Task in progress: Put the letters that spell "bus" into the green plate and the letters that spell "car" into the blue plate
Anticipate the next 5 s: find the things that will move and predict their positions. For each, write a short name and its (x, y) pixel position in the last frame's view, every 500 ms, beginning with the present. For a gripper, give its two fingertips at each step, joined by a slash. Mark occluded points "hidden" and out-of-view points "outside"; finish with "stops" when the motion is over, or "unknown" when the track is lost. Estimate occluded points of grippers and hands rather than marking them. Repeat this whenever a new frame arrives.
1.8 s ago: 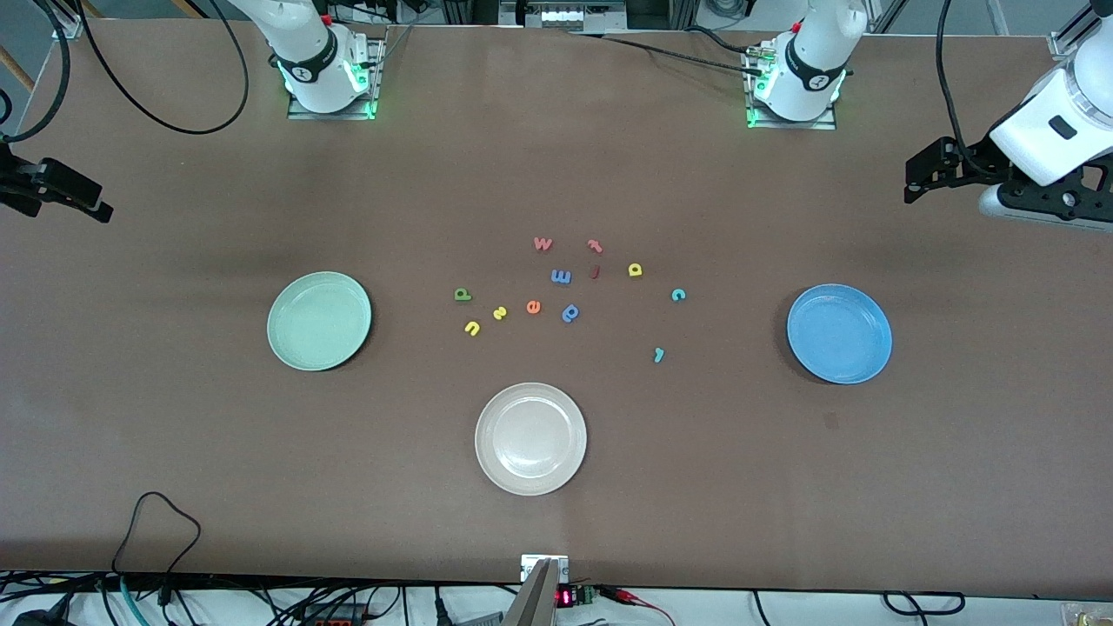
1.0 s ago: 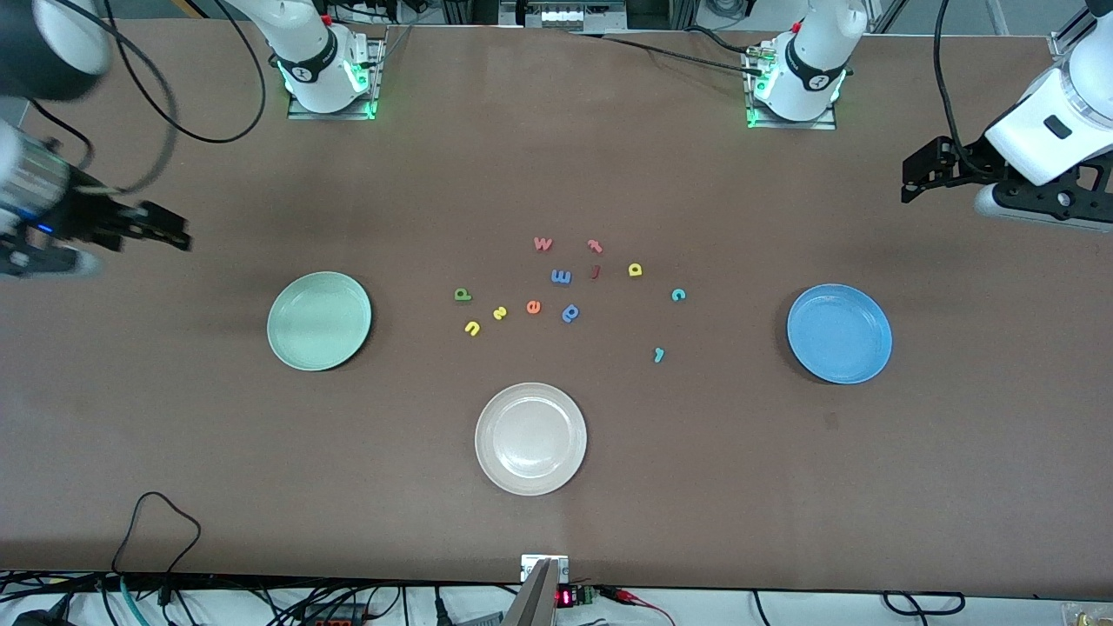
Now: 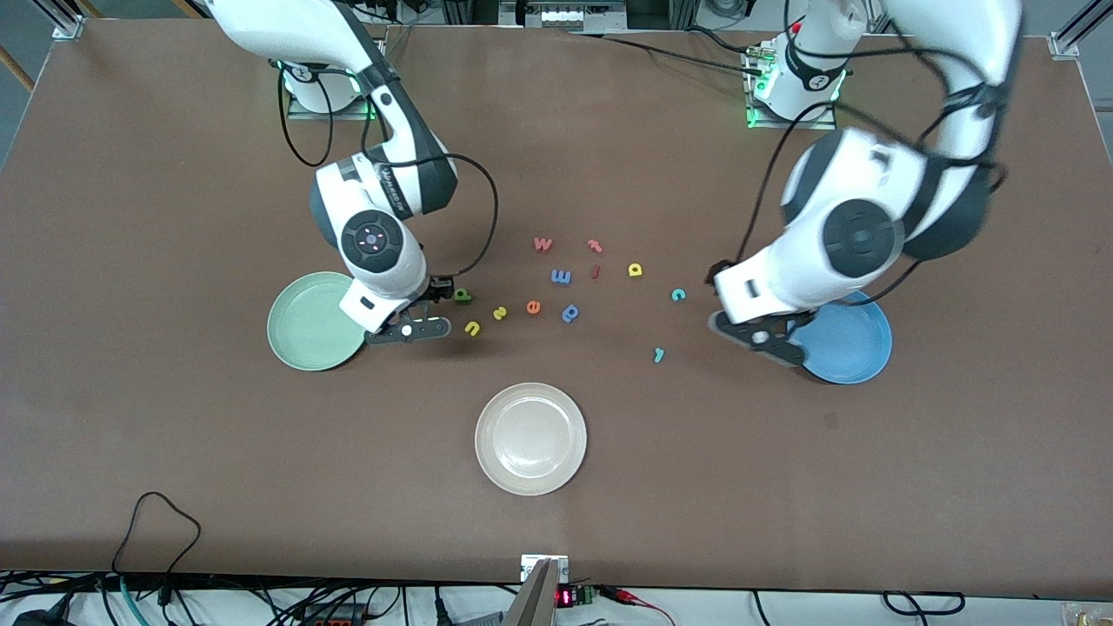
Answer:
teal letter r: (659, 355) hidden hidden hidden hidden hidden hidden hidden (817, 329) stops
robot's left gripper: (725, 289)/(777, 312) (667, 342)/(695, 360) (655, 349)/(680, 366) (649, 345)/(671, 360) (655, 353)/(663, 358) (708, 360)/(717, 365) (830, 337)/(840, 340) (810, 326)/(829, 331) (719, 310)/(766, 316) (653, 281)/(689, 280) (661, 292)/(690, 292)
robot's right gripper: (397, 303)/(432, 298) (434, 320)/(466, 320) (448, 322)/(475, 324) (450, 326)/(477, 330) (452, 329)/(479, 334) (459, 332)/(475, 335) (461, 327)/(473, 330) (368, 317)/(383, 318) (317, 324)/(331, 324) (307, 324)/(338, 323) (394, 295)/(433, 292)

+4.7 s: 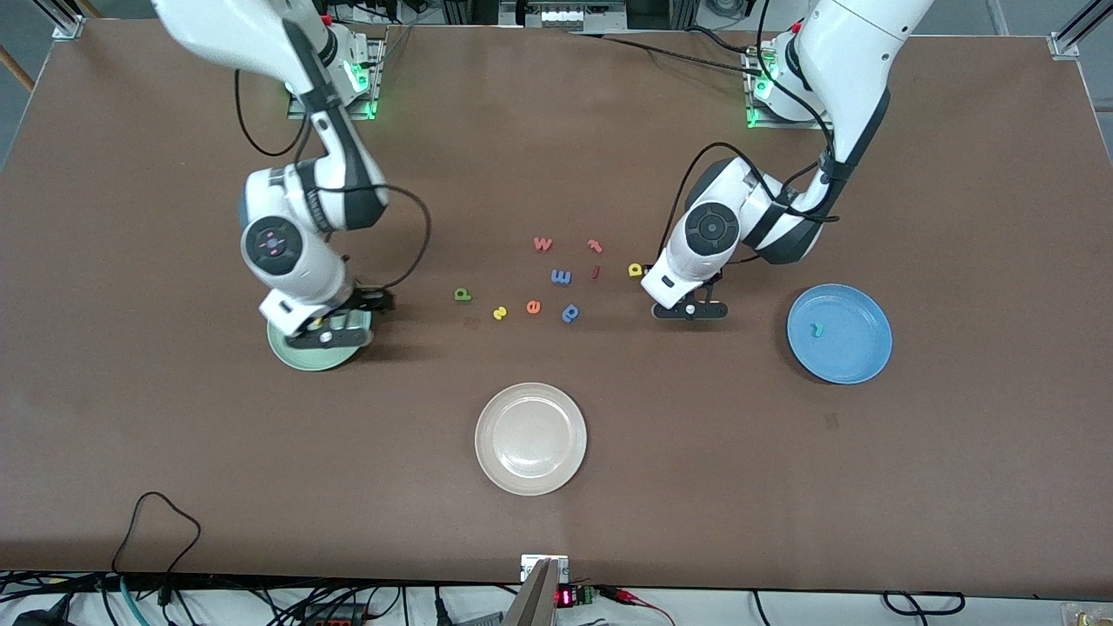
green letter b: (463, 294) hidden hidden hidden hidden hidden hidden hidden (344, 317) stops
robot's left gripper: (657, 283)/(689, 282) (664, 296)/(691, 295) (672, 297)/(685, 296) (745, 310)/(759, 310) (806, 326)/(822, 328) (733, 318)/(778, 326) (639, 282)/(675, 287) (625, 274)/(652, 277) (621, 271)/(645, 274) (625, 270)/(638, 272) (682, 286)/(696, 287)
robot's right gripper: (330, 314)/(375, 312) (420, 287)/(452, 284) (441, 294)/(473, 295) (446, 299)/(478, 300) (447, 298)/(478, 299) (451, 298)/(476, 299) (454, 298)/(471, 299) (440, 295)/(458, 296) (343, 305)/(361, 306) (329, 309)/(348, 309) (345, 309)/(392, 309)

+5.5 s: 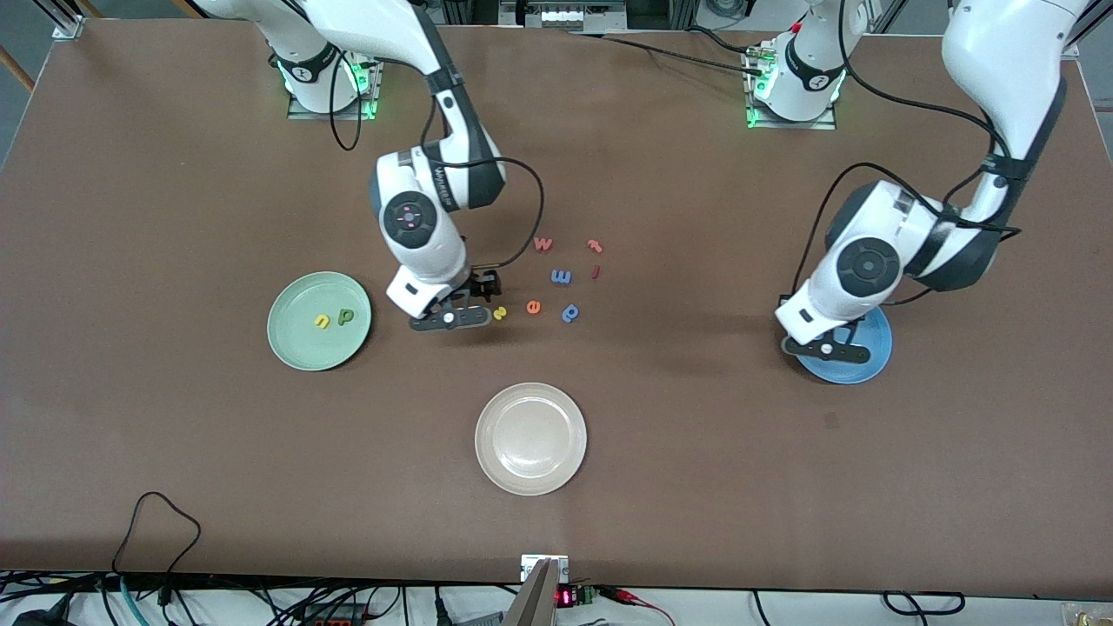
yellow letter s: (499, 313) hidden hidden hidden hidden hidden hidden hidden hidden (306, 325) (306, 325)
robot's left gripper: (802, 315)/(818, 317) (797, 315)/(837, 323) (830, 293)/(893, 304) (889, 257)/(959, 267) (928, 245)/(999, 251) (923, 219)/(995, 226) (915, 218)/(988, 226) (912, 214)/(984, 223) stops
robot's right gripper: (444, 303)/(485, 298) (470, 309)/(506, 296) (478, 319)/(510, 302) (487, 319)/(513, 304) (492, 319)/(510, 308) (489, 319)/(501, 313) (377, 325)/(391, 321) (300, 313)/(314, 310) (292, 318)/(306, 315) (289, 325)/(320, 318) (247, 330)/(299, 323)

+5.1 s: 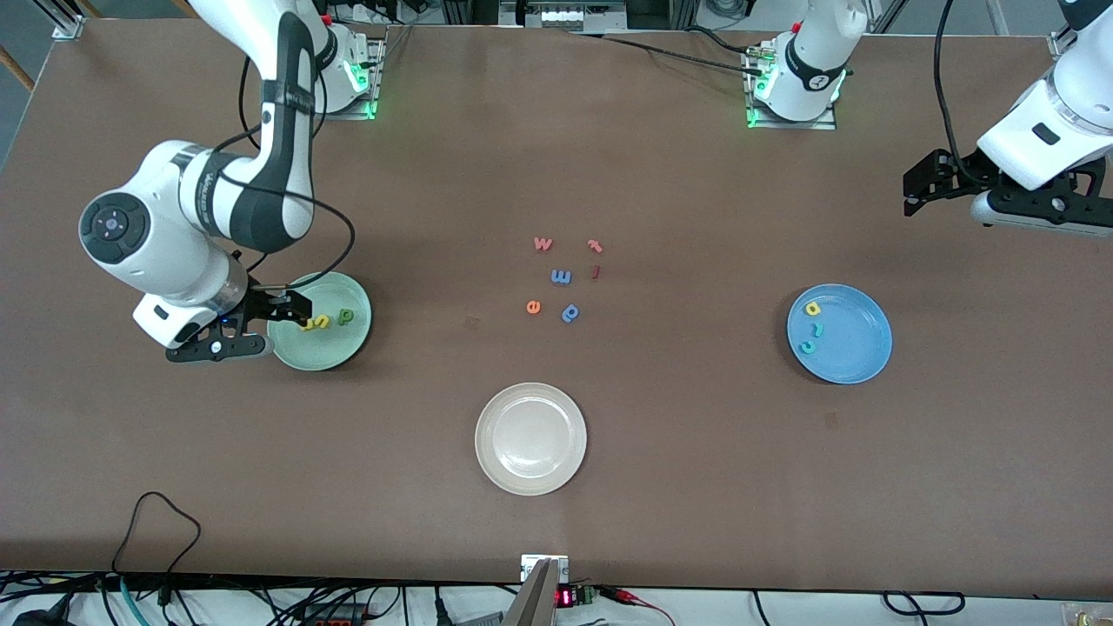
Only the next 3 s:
robot's right gripper: (247, 327)/(301, 322) (241, 331)/(298, 325) (213, 324)/(274, 321) (72, 275)/(138, 276) (28, 259)/(94, 264) (46, 243)/(114, 246) (54, 214)/(120, 219)

